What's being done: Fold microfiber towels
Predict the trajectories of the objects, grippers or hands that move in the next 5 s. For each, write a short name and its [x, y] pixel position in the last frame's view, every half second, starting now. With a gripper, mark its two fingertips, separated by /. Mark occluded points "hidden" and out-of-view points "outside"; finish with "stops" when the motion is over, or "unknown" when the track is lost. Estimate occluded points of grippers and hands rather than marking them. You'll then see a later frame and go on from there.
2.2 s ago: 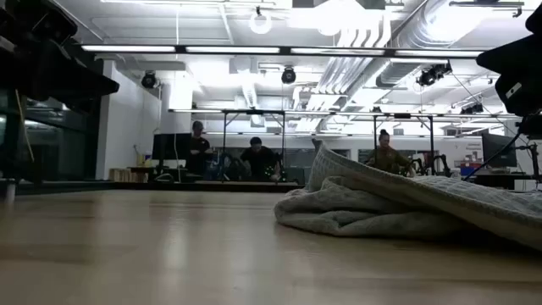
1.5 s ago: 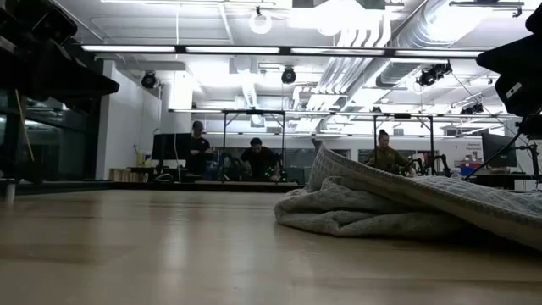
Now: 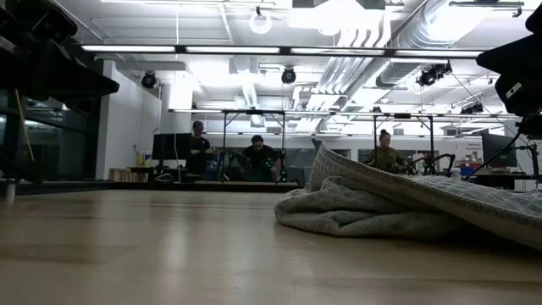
robot's left gripper: [115, 77]/[114, 76] [115, 76]/[114, 75] outside outside [274, 30]/[273, 29] [275, 37]/[273, 37] [271, 42]/[269, 41] [275, 56]/[273, 56] [310, 104]/[309, 104] [316, 108]/[315, 108] [317, 104]/[316, 104]
robot's right gripper: [478, 59]/[478, 59] [475, 60]/[475, 60] [480, 32]/[480, 32] [502, 3]/[502, 4] [540, 25]/[540, 25] outside outside outside outside outside outside

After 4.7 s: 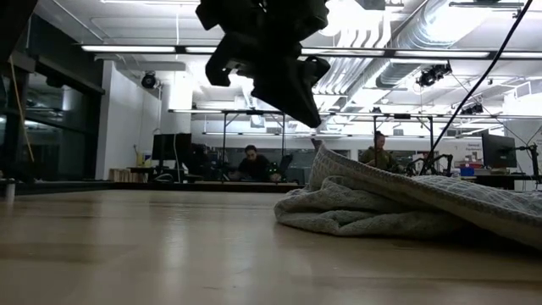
robot's left gripper: [317, 106]/[316, 106] [317, 102]/[316, 102] [324, 112]/[313, 114] [326, 143]/[316, 148] [330, 139]/[319, 143] [332, 138]/[324, 141] [328, 139]/[327, 139] [323, 142]/[323, 142] stops

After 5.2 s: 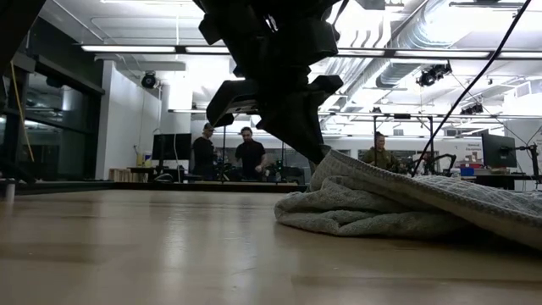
gray waffle-weave microfiber towel: [416, 203] [416, 203] [418, 204] [419, 205] [416, 202] [410, 195] [411, 186] [421, 175] [402, 168] [360, 162] [303, 148]
robot's left gripper: [322, 142]/[322, 142] [323, 142]/[322, 142] [322, 142]/[322, 142] [322, 142]/[322, 142] [321, 143]/[321, 143] [322, 139]/[322, 139] [319, 109]/[319, 109] [305, 109]/[305, 109] [281, 91]/[281, 91] [247, 88]/[247, 88] [218, 65]/[218, 65]
robot's right gripper: outside outside outside outside outside outside outside outside [491, 107]/[491, 107] [421, 99]/[421, 99] [367, 70]/[367, 70]

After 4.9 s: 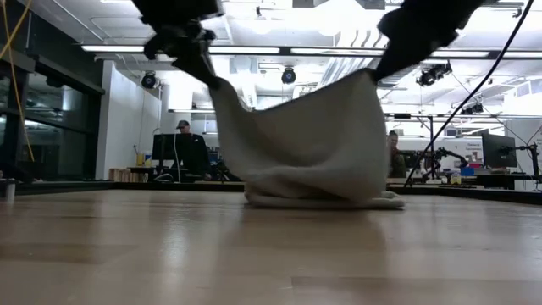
gray waffle-weave microfiber towel: [307, 151] [285, 137] [283, 130] [289, 119] [297, 113] [295, 120] [286, 107] [295, 114] [291, 115] [275, 116] [273, 136]
robot's left gripper: [218, 74]/[218, 74] [213, 51]/[213, 51] [213, 45]/[213, 45] [218, 45]/[218, 45] [224, 29]/[224, 29] [217, 34]/[217, 34] [206, 20]/[206, 20] [223, 18]/[223, 18] [218, 26]/[218, 26] [185, 18]/[185, 18] [151, 58]/[151, 58]
robot's right gripper: [373, 74]/[373, 74] [356, 57]/[356, 57] [363, 44]/[363, 44] [376, 26]/[377, 26] [377, 26]/[377, 26] [367, 27]/[367, 27] [365, 17]/[365, 17] [379, 31]/[379, 31] [361, 26]/[361, 26] [368, 37]/[368, 37] [401, 48]/[401, 48]

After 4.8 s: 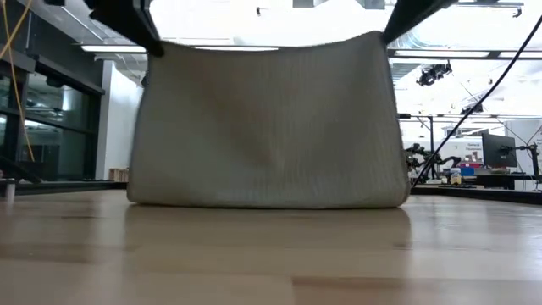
gray waffle-weave microfiber towel: [269, 127] [279, 148] [277, 150] [275, 152] [273, 185] [271, 217] [274, 224] [275, 228] stops
robot's left gripper: [164, 42]/[164, 42] [119, 71]/[119, 71] [40, 51]/[40, 51] outside outside outside outside outside outside [44, 137]/[33, 139] [106, 137]/[101, 138]
robot's right gripper: [385, 44]/[385, 44] [428, 57]/[428, 57] [480, 50]/[480, 50] outside outside outside outside outside outside/[507, 169] [435, 178]/[426, 177] [401, 162]/[402, 159]

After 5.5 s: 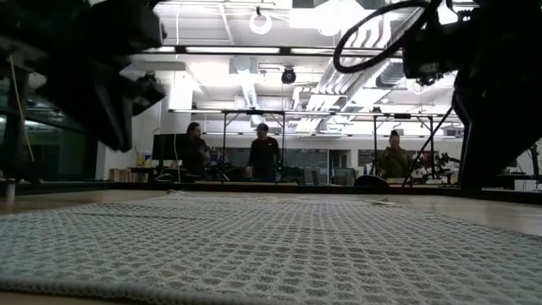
robot's left gripper: [129, 131]/[123, 130] [133, 150]/[127, 150] [136, 160]/[129, 159] [135, 163]/[128, 163] [132, 164]/[126, 164] [124, 173]/[117, 173] [128, 173]/[122, 173] [123, 169]/[117, 168] [119, 171]/[114, 171] [116, 176]/[110, 176] [119, 175]/[101, 174]
robot's right gripper: [462, 187]/[460, 183] [401, 171]/[403, 175] [383, 176]/[386, 180] [381, 176]/[382, 179] [395, 189]/[398, 191] [402, 202]/[405, 203] [417, 211]/[416, 211] [424, 202]/[415, 200] [416, 200]/[407, 198] [408, 197]/[401, 197] [407, 197]/[401, 197]

